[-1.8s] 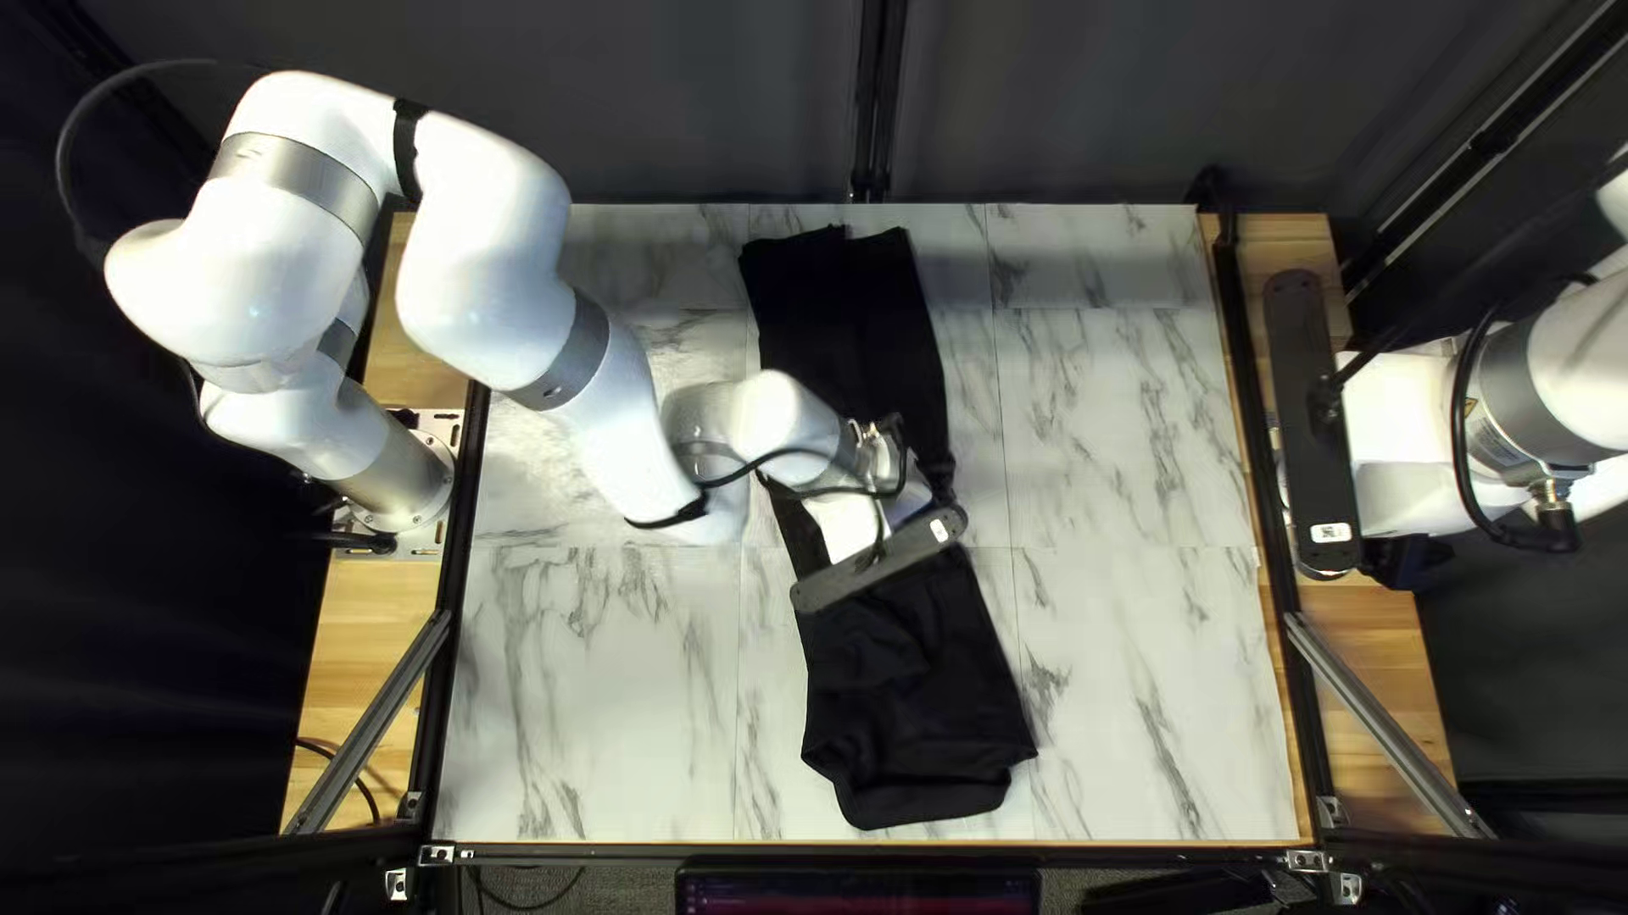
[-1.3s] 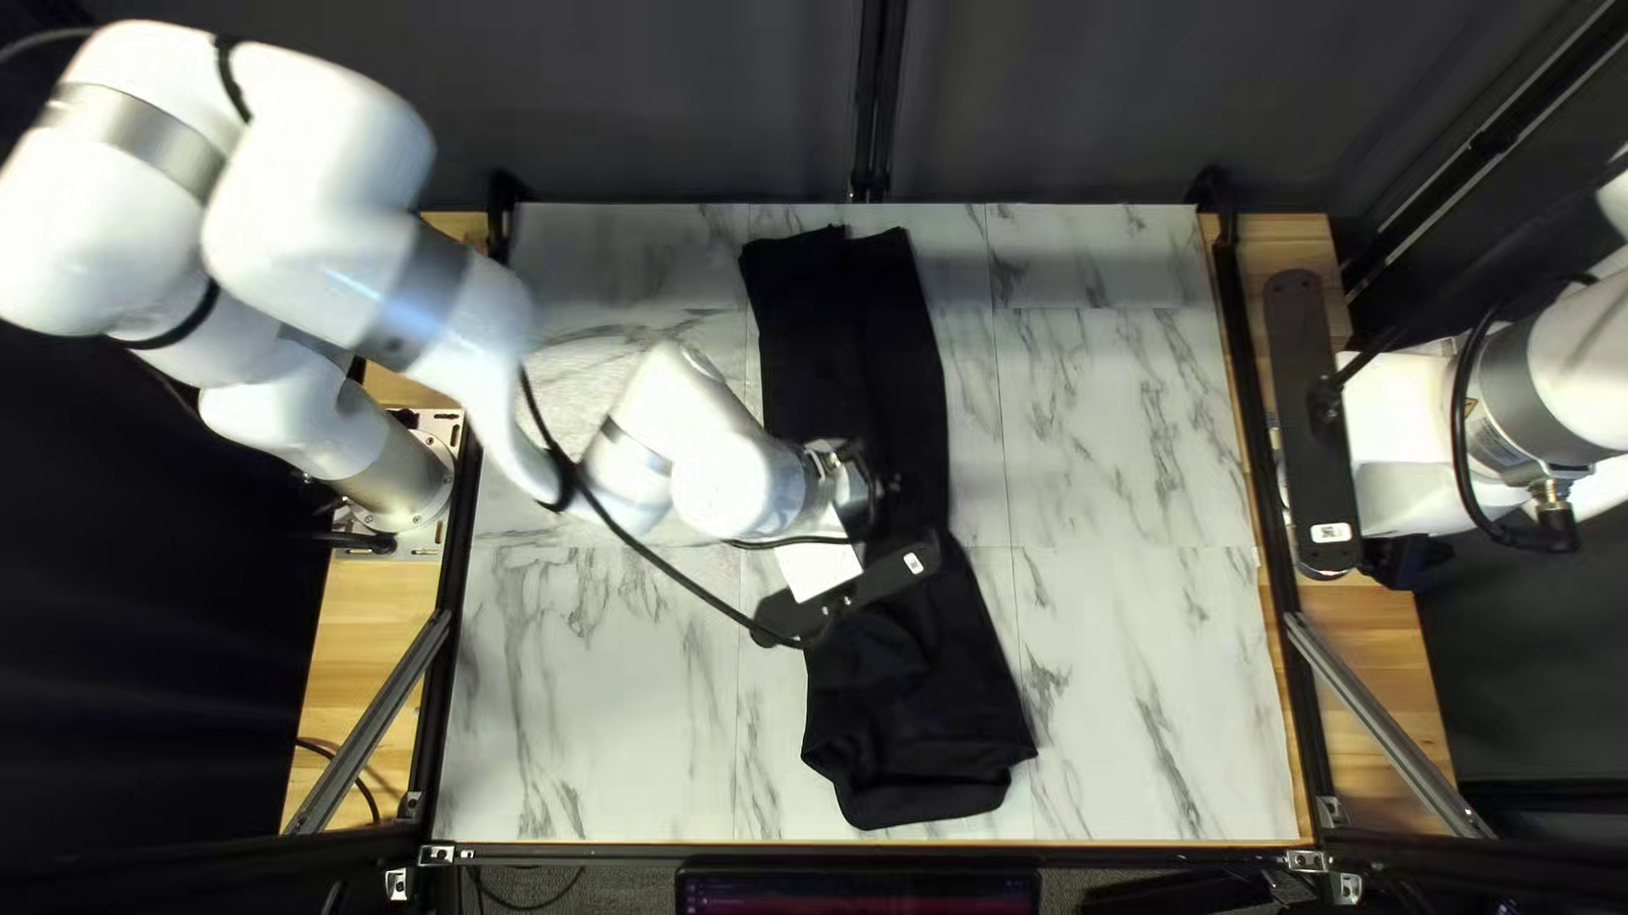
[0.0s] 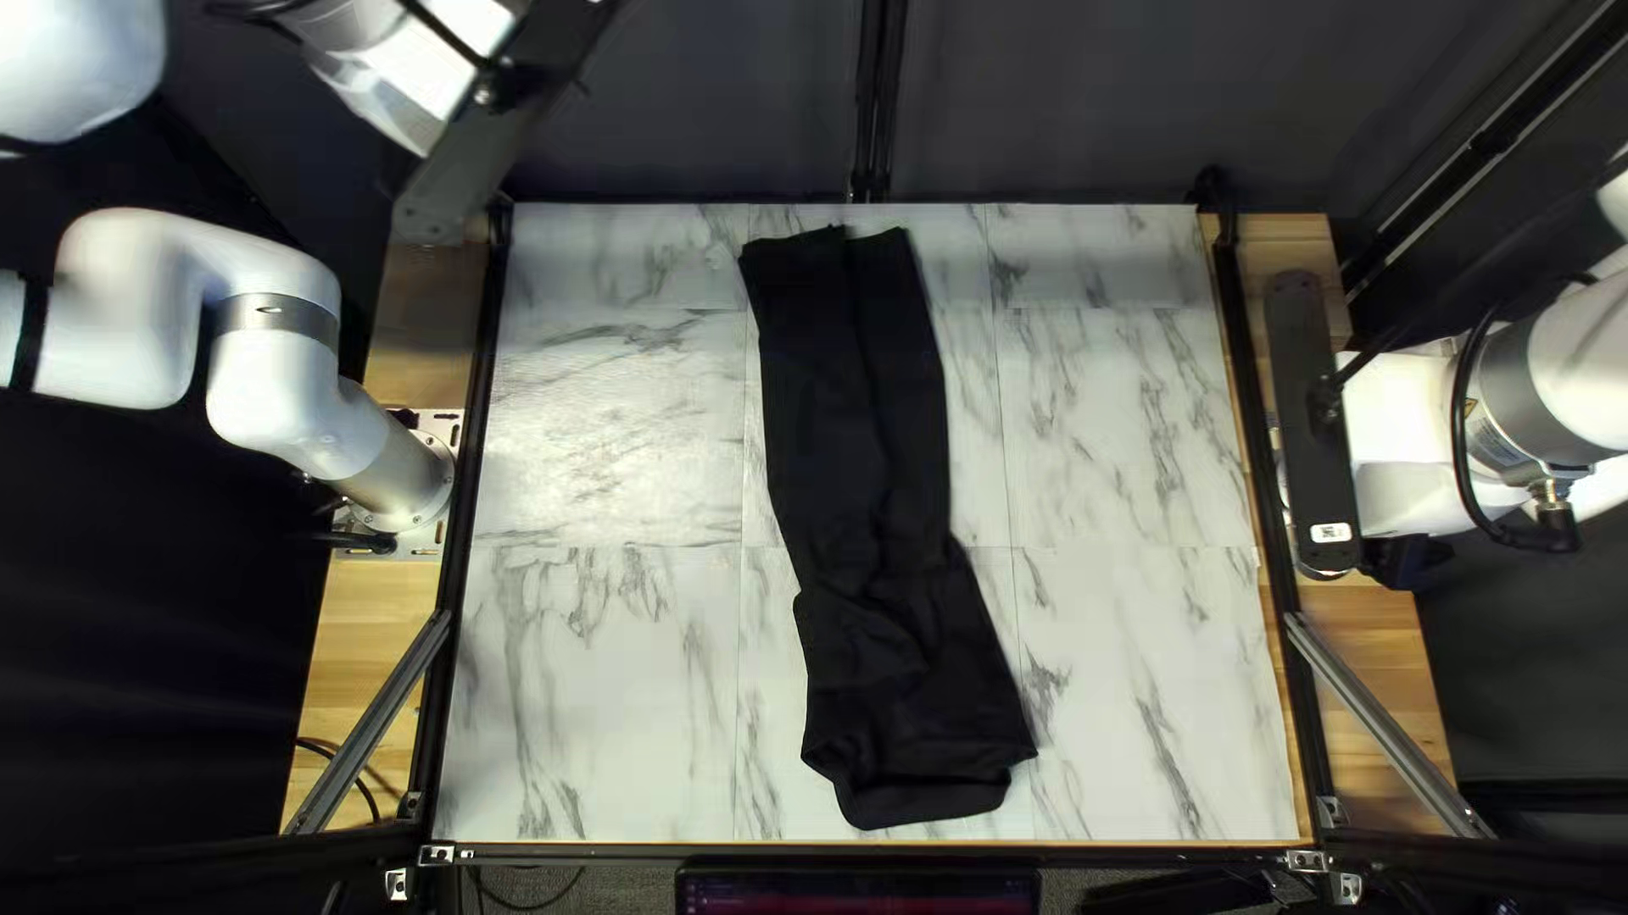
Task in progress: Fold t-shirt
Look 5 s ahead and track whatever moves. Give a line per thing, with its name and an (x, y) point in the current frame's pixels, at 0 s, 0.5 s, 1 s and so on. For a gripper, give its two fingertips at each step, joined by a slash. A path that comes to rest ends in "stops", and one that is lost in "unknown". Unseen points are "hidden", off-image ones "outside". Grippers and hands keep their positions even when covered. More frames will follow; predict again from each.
right gripper: (1318, 442)/(1333, 546) (1317, 442)/(1333, 546) (1310, 442)/(1325, 546) (1090, 486)/(1110, 577) (986, 510)/(1014, 584) (882, 533)/(917, 590) (852, 555)/(872, 581) (873, 560)/(881, 570) (905, 551)/(912, 561) (924, 544)/(945, 572) (931, 573)/(968, 631)

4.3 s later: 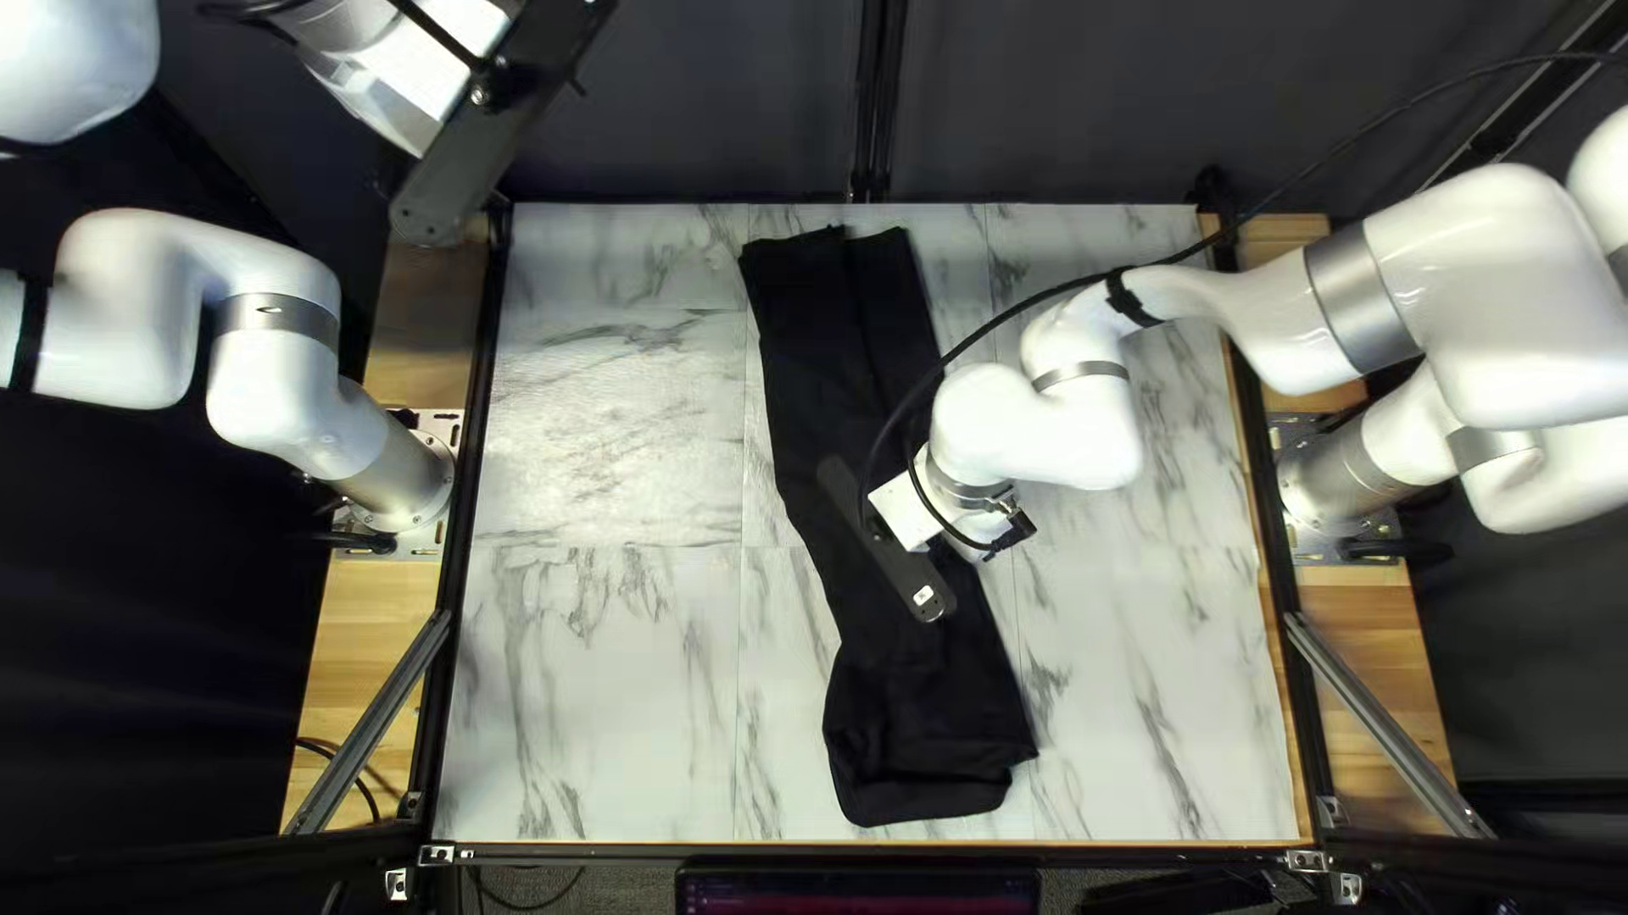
right gripper: (918, 541)/(928, 554) (935, 549)/(975, 603) (920, 621)/(951, 684) (878, 682)/(904, 747) (823, 710)/(848, 772) (809, 716)/(831, 770) (815, 720)/(831, 758) (821, 724)/(830, 747) (822, 731)/(827, 743) (818, 740)/(823, 752) (813, 748)/(818, 761)

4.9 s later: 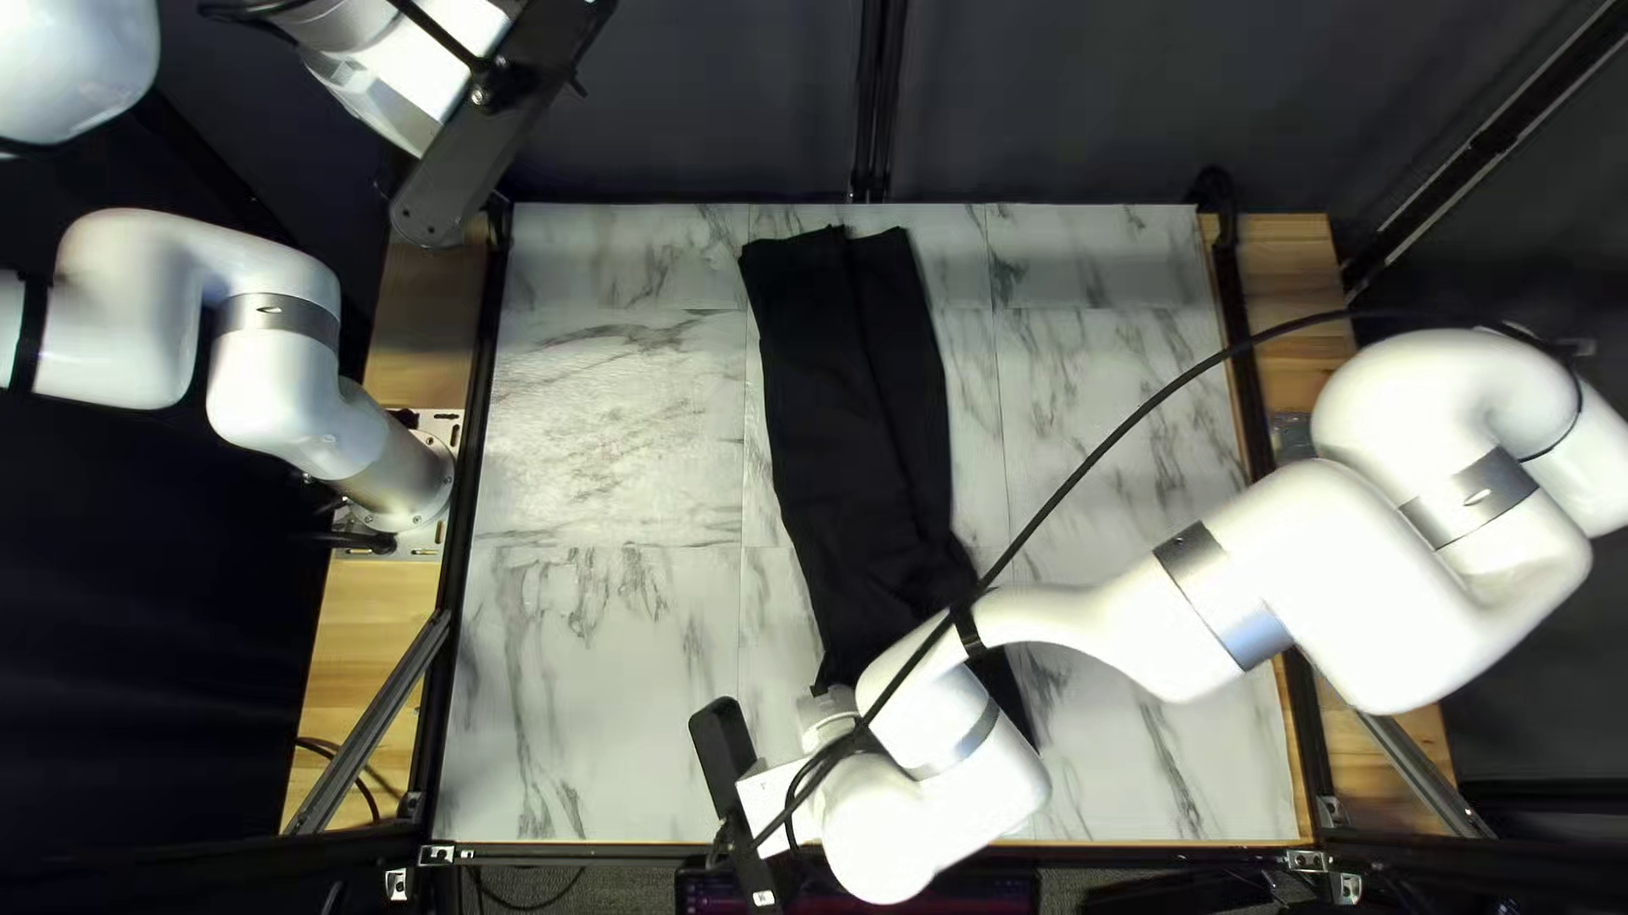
right gripper: (814, 747)/(819, 760) (808, 755)/(815, 769) (802, 762)/(811, 778) (796, 770)/(807, 788) (827, 693)/(849, 749) (832, 592)/(849, 653) (792, 564)/(808, 624) (795, 569)/(812, 627) (825, 568)/(840, 626) (842, 578)/(854, 630) (842, 583)/(851, 621)

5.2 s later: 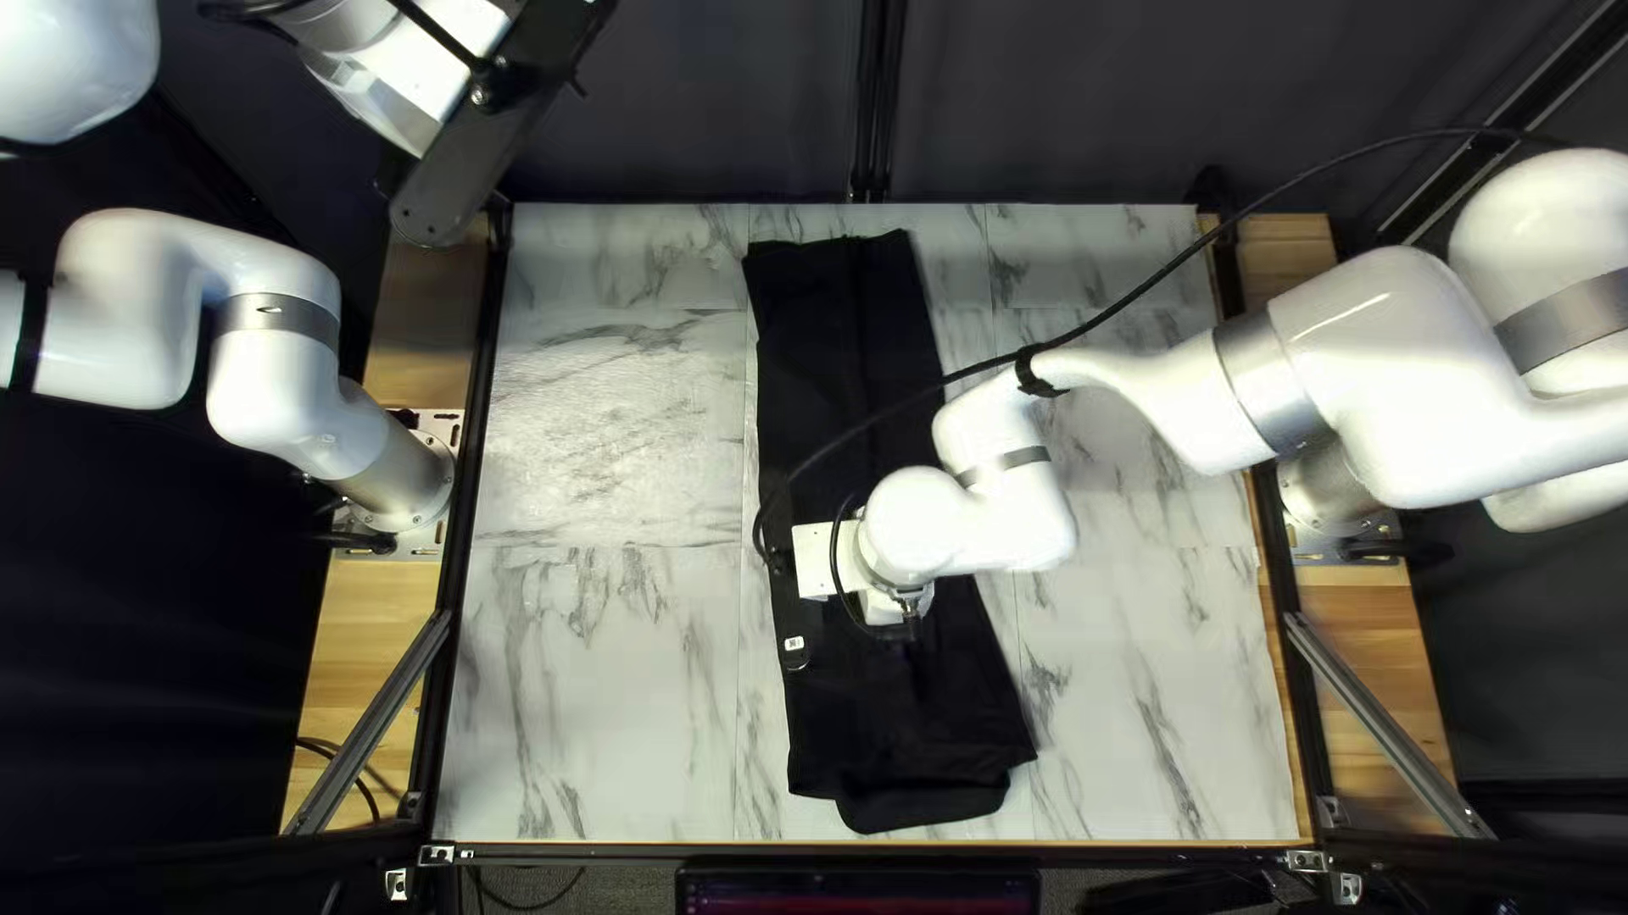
right gripper: (842, 582)/(850, 615) (833, 597)/(835, 609) (855, 579)/(857, 592) (862, 567)/(865, 580) (870, 555)/(879, 596) (872, 615)/(883, 674) (857, 659)/(865, 722) (847, 670)/(859, 732) (840, 676)/(858, 735) (839, 689)/(857, 740) (841, 705)/(856, 746)

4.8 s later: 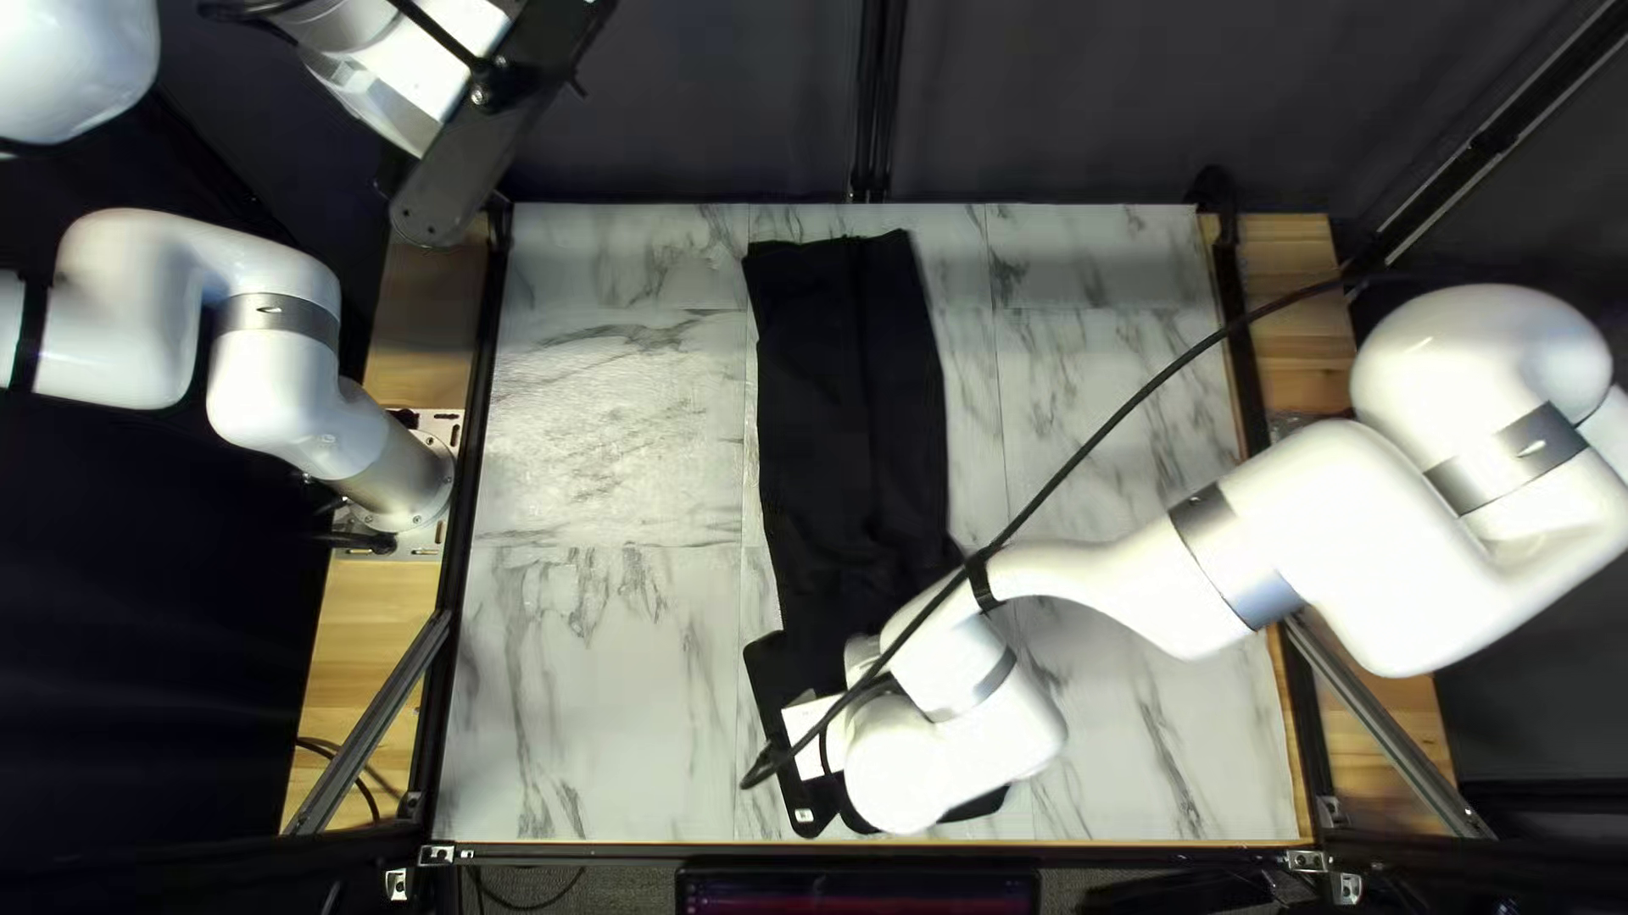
right gripper: (842, 702)/(857, 745) (839, 712)/(852, 750) (837, 722)/(847, 755) (829, 716)/(840, 750) (821, 710)/(833, 745) (821, 700)/(832, 732) (826, 689)/(833, 718) (827, 696)/(832, 732) (847, 669)/(852, 722) (906, 613)/(901, 677) (947, 627)/(927, 692)

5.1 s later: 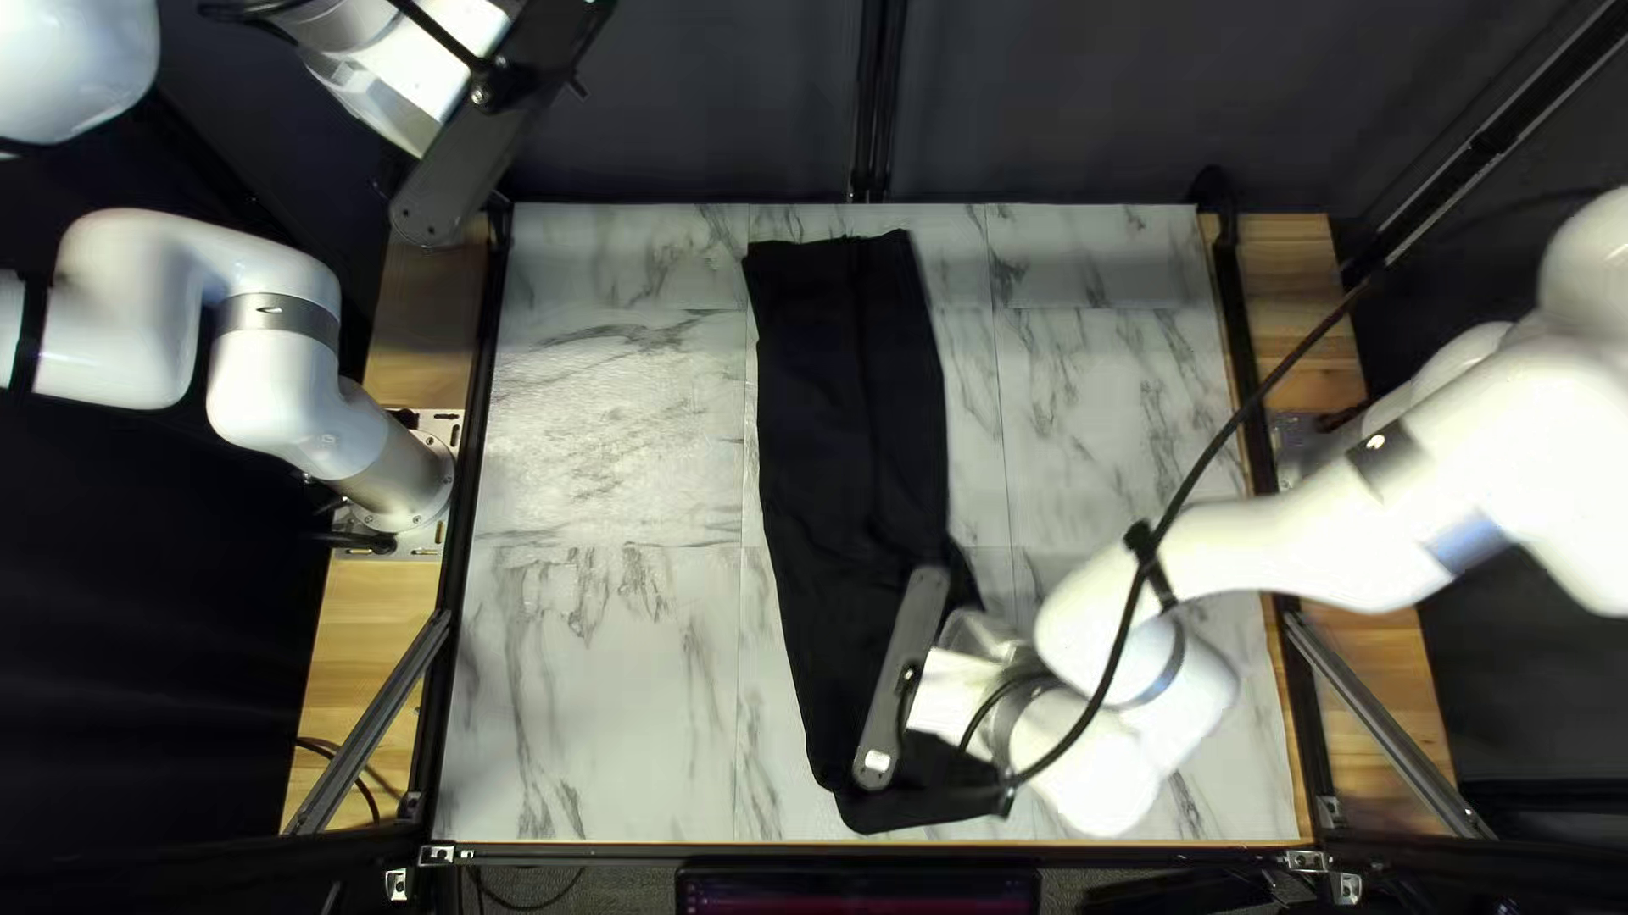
right gripper: (951, 640)/(928, 704) (942, 672)/(924, 736) (944, 663)/(933, 727) (846, 607)/(865, 668) (811, 615)/(852, 666) (818, 624)/(850, 663) (825, 633)/(848, 659) (866, 645)/(879, 658) (907, 642)/(917, 653) (917, 622)/(941, 651) (918, 605)/(954, 651)

